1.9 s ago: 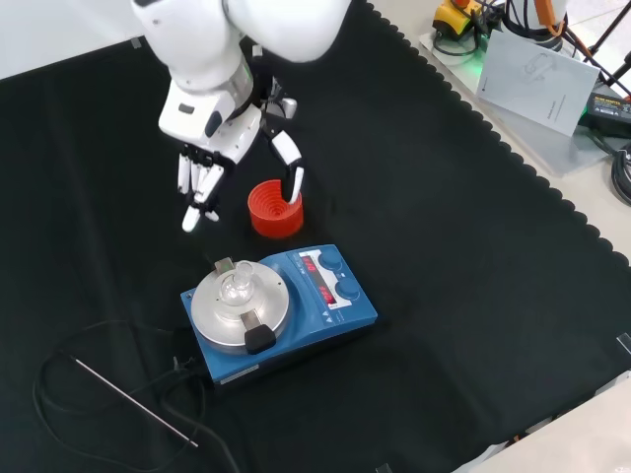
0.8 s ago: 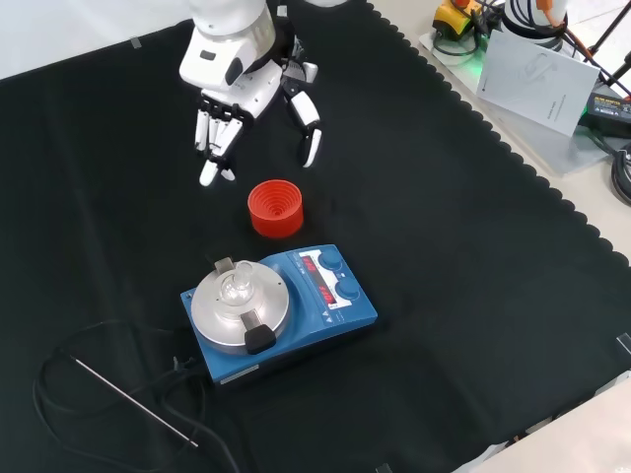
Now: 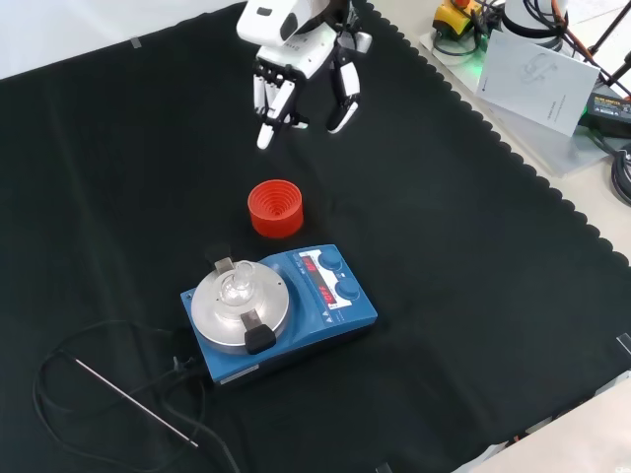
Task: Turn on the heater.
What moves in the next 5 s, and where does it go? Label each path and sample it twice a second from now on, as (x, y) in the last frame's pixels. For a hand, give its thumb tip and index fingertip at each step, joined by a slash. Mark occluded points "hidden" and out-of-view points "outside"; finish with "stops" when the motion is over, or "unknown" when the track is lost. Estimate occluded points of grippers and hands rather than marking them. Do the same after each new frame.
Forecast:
white five-fingered robot hand: (330, 131)/(261, 147) (332, 114)/(286, 133) (363, 109)/(323, 131) (393, 103)/(359, 128) (421, 102)/(392, 131) (446, 108)/(418, 141) (440, 121)/(409, 156) (435, 134)/(400, 171) (430, 147)/(391, 186) (396, 138)/(351, 173) (361, 129)/(313, 161)

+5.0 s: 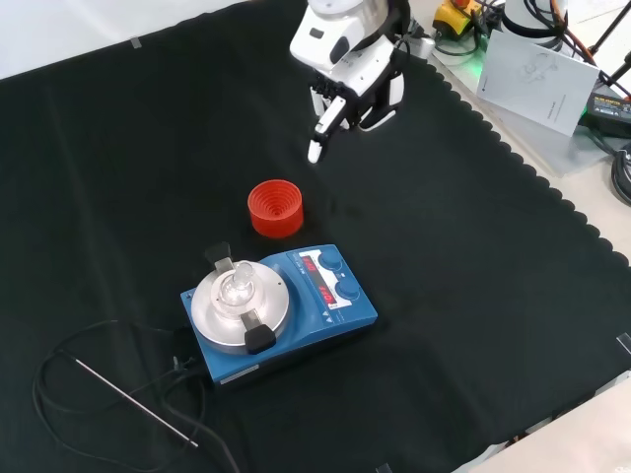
white five-fingered robot hand: (361, 129)/(313, 161) (405, 152)/(367, 192) (413, 147)/(375, 188) (401, 123)/(356, 158) (405, 132)/(360, 169) (422, 161)/(383, 207) (427, 166)/(387, 213) (431, 174)/(391, 222) (431, 185)/(392, 233) (423, 191)/(380, 236) (413, 192)/(366, 233)

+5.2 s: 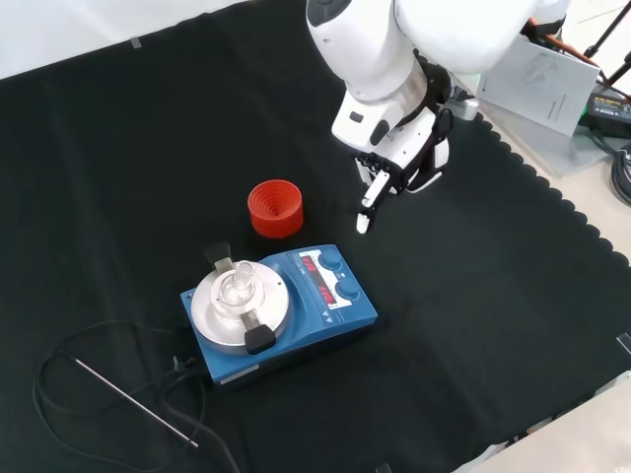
white five-fingered robot hand: (409, 191)/(361, 232) (403, 192)/(356, 232) (399, 203)/(353, 244) (410, 202)/(366, 247) (420, 202)/(379, 249) (431, 201)/(392, 251) (423, 204)/(383, 254) (415, 207)/(373, 257) (409, 209)/(366, 260) (411, 211)/(367, 264) (411, 215)/(368, 268)

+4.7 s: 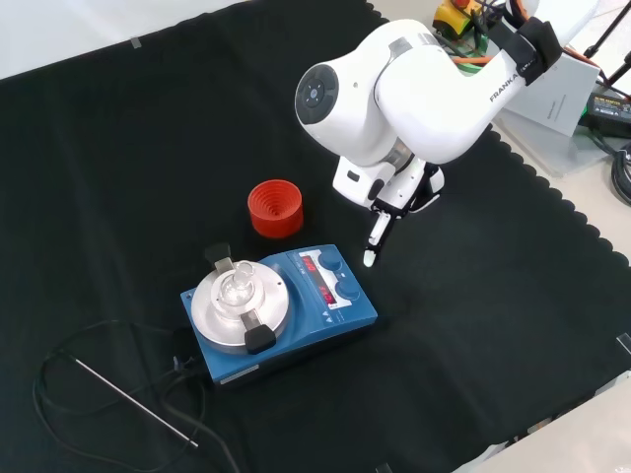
white five-fingered robot hand: (411, 212)/(368, 265) (411, 217)/(368, 271) (409, 222)/(367, 275) (406, 225)/(364, 278) (403, 228)/(360, 281) (399, 231)/(356, 284) (394, 228)/(350, 282) (389, 218)/(344, 271) (385, 207)/(338, 260) (388, 159)/(328, 200) (386, 99)/(314, 121)

